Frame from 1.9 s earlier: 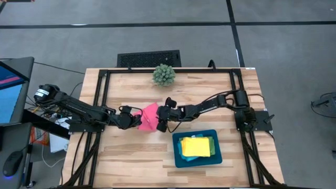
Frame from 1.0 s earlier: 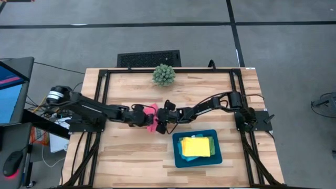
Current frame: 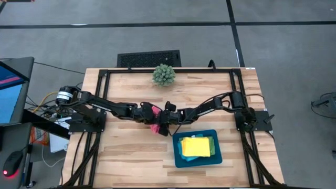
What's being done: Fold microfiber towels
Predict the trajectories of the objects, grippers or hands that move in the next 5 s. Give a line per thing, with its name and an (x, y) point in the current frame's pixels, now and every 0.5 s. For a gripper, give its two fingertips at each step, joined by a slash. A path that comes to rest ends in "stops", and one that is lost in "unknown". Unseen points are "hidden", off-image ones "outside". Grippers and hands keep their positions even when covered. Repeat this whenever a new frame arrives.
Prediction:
pink microfiber towel: (157, 120) (159, 121) (160, 121) (162, 121) (164, 120) (164, 116) (164, 111) stops
teal tray of folded towels: (197, 149) (197, 149) (200, 149) (201, 149) (201, 149) (201, 149) (201, 149) (201, 149) (199, 148) (195, 144) (193, 142)
robot's left gripper: (159, 120)/(159, 120) (159, 122)/(159, 122) (159, 122)/(159, 122) (159, 122)/(159, 122) (162, 122)/(162, 122) (166, 116)/(166, 116) (167, 110)/(170, 110) (166, 104)/(170, 105) (167, 104)/(171, 104) (167, 106)/(171, 107) (164, 116)/(166, 117)
robot's right gripper: (158, 122)/(160, 117) (160, 123)/(161, 117) (165, 121)/(165, 115) (174, 113)/(173, 107) (181, 95)/(183, 88) (183, 97)/(184, 91) (179, 111)/(180, 105) (173, 119)/(174, 113) (166, 126)/(166, 120) (170, 114)/(171, 108) (173, 108)/(174, 102)

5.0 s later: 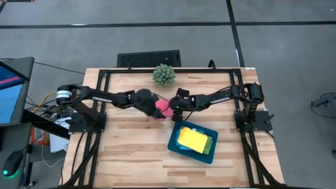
pink microfiber towel: (165, 110) (165, 110) (165, 110) (165, 110) (165, 110) (166, 109) (166, 107) (166, 106) (167, 105) (169, 104) (170, 102)
robot's left gripper: (164, 116)/(166, 117) (158, 120)/(159, 125) (159, 123)/(159, 124) (160, 116)/(160, 117) (158, 123)/(158, 123) (159, 115)/(159, 115) (159, 112)/(159, 112) (159, 105)/(159, 105) (162, 99)/(162, 99) (165, 96)/(165, 96) (169, 103)/(169, 103)
robot's right gripper: (173, 108)/(174, 102) (173, 108)/(174, 102) (172, 108)/(174, 102) (173, 108)/(174, 102) (173, 108)/(174, 102) (172, 108)/(174, 102) (173, 108)/(174, 102) (173, 108)/(174, 102) (176, 104)/(178, 98) (179, 102)/(181, 97) (180, 102)/(182, 97)

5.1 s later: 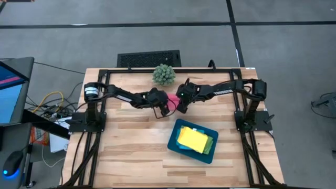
robot's left gripper: (168, 101)/(168, 101) (169, 98)/(169, 98) (172, 95)/(172, 95) (168, 92)/(168, 93) (169, 91)/(170, 92) (171, 91)/(172, 92) (171, 87)/(171, 88) (169, 91)/(170, 92) (167, 95)/(168, 96) (162, 107)/(162, 108) (151, 116)/(151, 116)
robot's right gripper: (180, 101)/(182, 96) (178, 100)/(180, 95) (182, 100)/(184, 96) (183, 97)/(185, 92) (182, 98)/(185, 93) (182, 100)/(184, 96) (183, 97)/(184, 97) (185, 95)/(185, 95) (185, 96)/(186, 96) (183, 101)/(183, 100) (177, 104)/(177, 103)

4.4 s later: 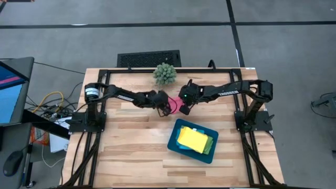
pink microfiber towel: (176, 103) (171, 106) (166, 108) (161, 111) (159, 115) (157, 117) (156, 118) stops
robot's left gripper: (165, 105)/(165, 106) (150, 115)/(150, 115) (153, 112)/(153, 112) (154, 117)/(154, 117) (156, 124)/(156, 124) (156, 123)/(156, 123) (154, 122)/(154, 122) (153, 127)/(155, 129) (148, 121)/(152, 124) (149, 122)/(154, 125) (153, 120)/(157, 123)
robot's right gripper: (183, 100)/(183, 99) (178, 104)/(178, 104) (171, 104)/(171, 103) (166, 102)/(167, 101) (161, 103)/(161, 101) (156, 109)/(156, 107) (156, 109)/(157, 108) (156, 110)/(157, 109) (156, 112)/(156, 111) stops

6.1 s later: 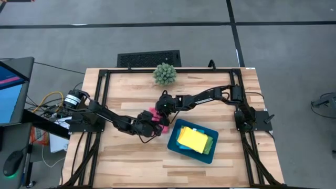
pink microfiber towel: (159, 120) (155, 122) (150, 126) (148, 128) (145, 132) (142, 133) (139, 133) (135, 133) (131, 133) (132, 133) (135, 131)
robot's left gripper: (160, 122)/(160, 122) (159, 124)/(159, 124) (151, 130)/(151, 130) (150, 133)/(150, 133) (143, 136)/(143, 136) (137, 137)/(137, 137) (135, 137)/(135, 137) (131, 137)/(131, 137) (127, 136)/(127, 136) (126, 136)/(126, 136) (131, 137)/(131, 137)
robot's right gripper: (157, 113)/(157, 112) (155, 112)/(155, 111) (150, 115)/(150, 114) (149, 118)/(149, 111) (149, 118)/(149, 109) (145, 125)/(145, 117) (141, 127)/(141, 122) (138, 129)/(138, 127) stops

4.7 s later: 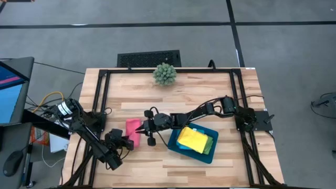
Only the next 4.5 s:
pink microfiber towel: (133, 133) (137, 131) (140, 129) stops
robot's left gripper: (128, 137)/(128, 137) (133, 136)/(133, 136) (137, 132)/(137, 132) (137, 132)/(137, 132) (129, 133)/(132, 134) (144, 130)/(144, 130) (148, 138)/(148, 138) (148, 138)/(148, 138) (148, 139)/(148, 139) (149, 141)/(150, 142)
robot's right gripper: (136, 132)/(136, 129) (138, 129)/(138, 127) (141, 126)/(141, 124) (143, 126)/(143, 125) (143, 126)/(143, 125) (143, 126)/(143, 125) (143, 126)/(143, 125) (138, 121)/(138, 121) (139, 118)/(139, 117) (139, 117)/(139, 116)

